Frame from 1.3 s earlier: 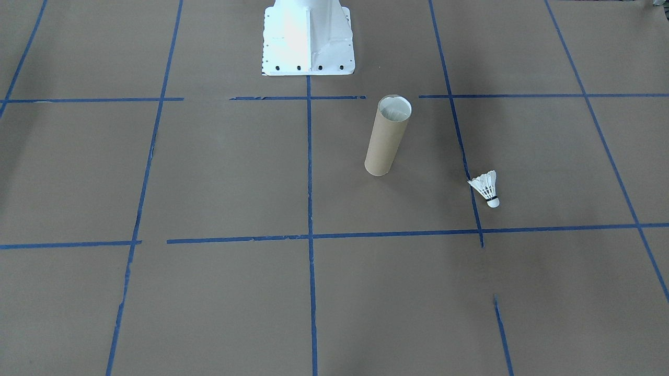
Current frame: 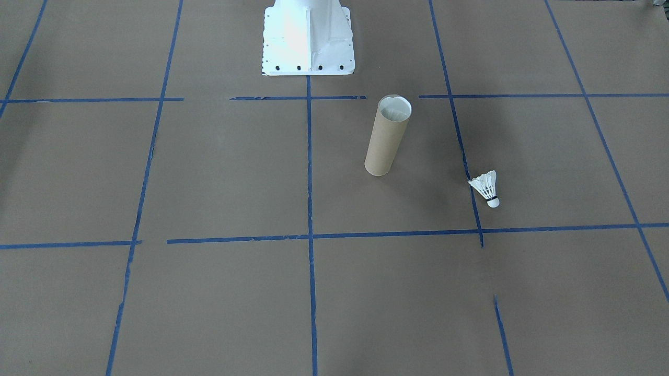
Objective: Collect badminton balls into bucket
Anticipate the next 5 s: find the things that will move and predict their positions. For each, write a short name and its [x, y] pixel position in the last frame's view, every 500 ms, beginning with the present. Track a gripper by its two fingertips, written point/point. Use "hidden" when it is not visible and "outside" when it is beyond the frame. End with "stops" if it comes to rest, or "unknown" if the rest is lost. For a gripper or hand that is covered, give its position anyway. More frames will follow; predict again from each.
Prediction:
black two-finger gripper: outside outside outside [524, 164]/[528, 153] [503, 170]/[503, 154] [487, 178]/[482, 159] [493, 192]/[484, 173] [491, 194]/[482, 179] [487, 191]/[481, 179] [482, 186]/[480, 178] [480, 176]/[482, 171]

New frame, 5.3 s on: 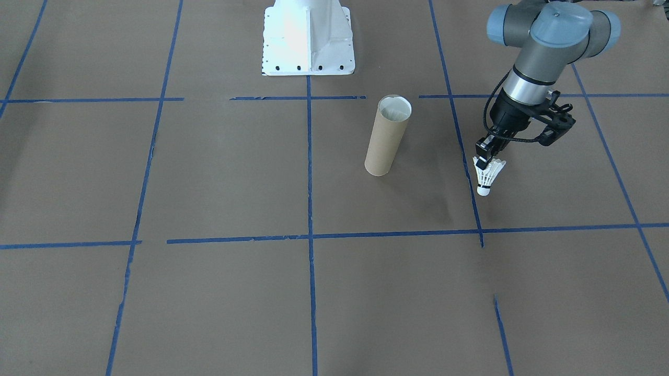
white feather shuttlecock: [487, 174] [501, 162] [514, 149] [497, 132] [470, 112] [444, 93] [426, 94] [410, 96] [401, 103] [396, 111] [394, 112]
black two-finger gripper: [481, 166]/[485, 163] [493, 153]/[498, 150] [505, 140]/[511, 138] [489, 123]/[495, 121] [464, 104]/[470, 102] [438, 86]/[445, 83] [422, 87]/[428, 85] [405, 90]/[412, 88] [396, 95]/[403, 93] [390, 102]/[398, 100] [458, 118]/[464, 115]

